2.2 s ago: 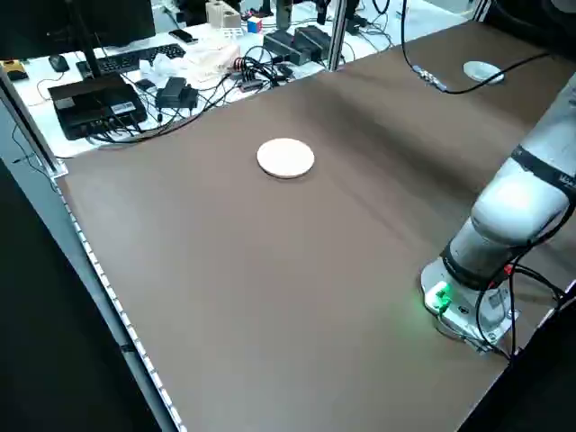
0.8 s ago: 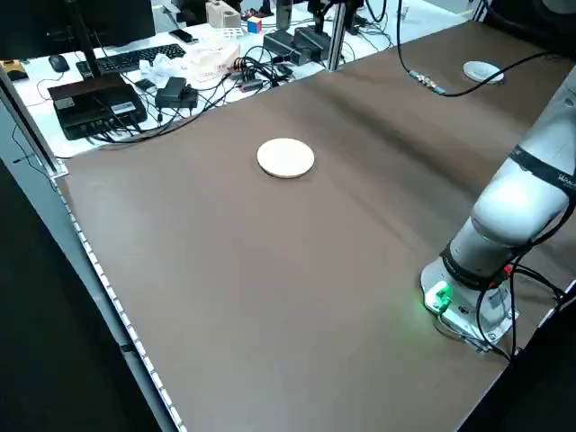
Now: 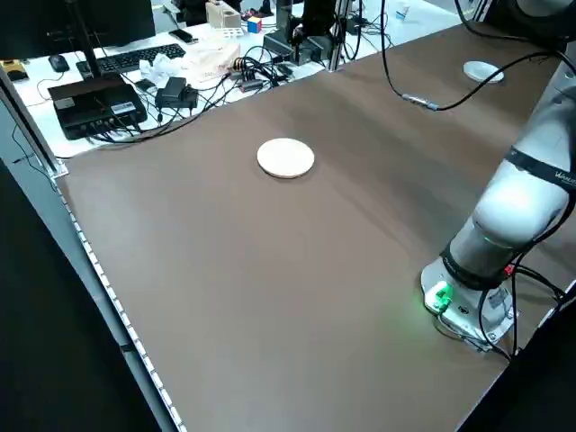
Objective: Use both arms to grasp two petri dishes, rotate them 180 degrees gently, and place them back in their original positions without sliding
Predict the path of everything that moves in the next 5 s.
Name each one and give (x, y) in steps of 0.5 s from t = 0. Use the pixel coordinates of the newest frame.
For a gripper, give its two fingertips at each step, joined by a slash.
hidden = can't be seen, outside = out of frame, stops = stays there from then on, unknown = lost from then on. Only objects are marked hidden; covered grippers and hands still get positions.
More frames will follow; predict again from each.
black robot gripper: (296, 59)/(329, 68) (290, 72)/(321, 82) (287, 88)/(314, 99) (287, 111)/(308, 123) (287, 134)/(302, 147) (288, 147)/(301, 158) (289, 156)/(300, 166) (289, 159)/(300, 168) (290, 162)/(301, 170) (291, 164)/(299, 170) (294, 164)/(297, 168)

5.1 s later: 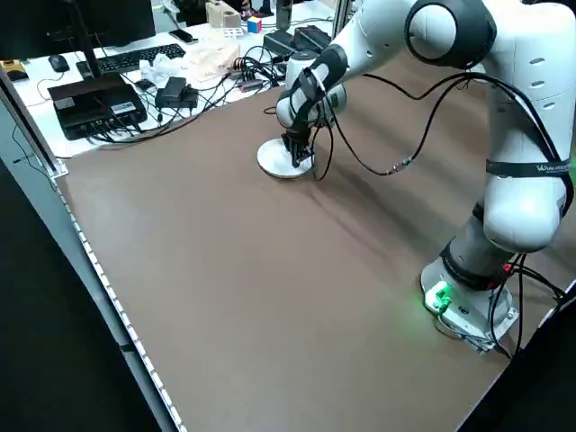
clear petri dish: (284, 158) (279, 150) (275, 142) (275, 139) (275, 137) (282, 138) (291, 140) (299, 143) (294, 151) (290, 159) (287, 161)
black robot gripper: (294, 165)/(297, 167) (290, 157)/(293, 159) (286, 149)/(289, 151) (288, 144)/(290, 145) (290, 139)/(292, 140) (291, 138)/(292, 138) (291, 137)/(291, 136) (291, 137)/(289, 136) (287, 146)/(285, 144) (283, 153)/(281, 151) (282, 154)/(280, 151)

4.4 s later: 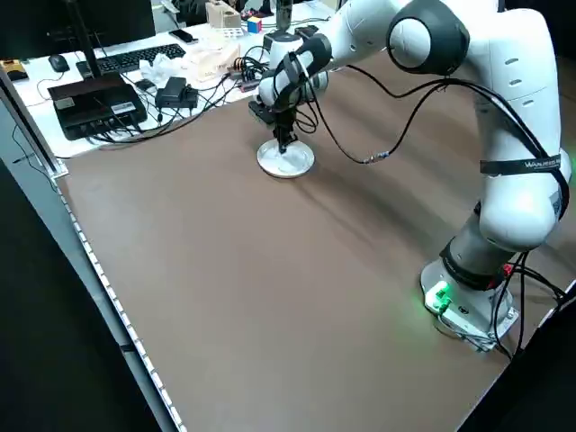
black robot gripper: (284, 153)/(282, 151) (282, 155)/(280, 152) (281, 151)/(279, 146) (284, 140)/(280, 136) (295, 116)/(282, 118) (306, 92)/(284, 100) (306, 79)/(280, 84) (305, 66)/(275, 68) (315, 40)/(283, 41) (328, 16)/(297, 16) outside

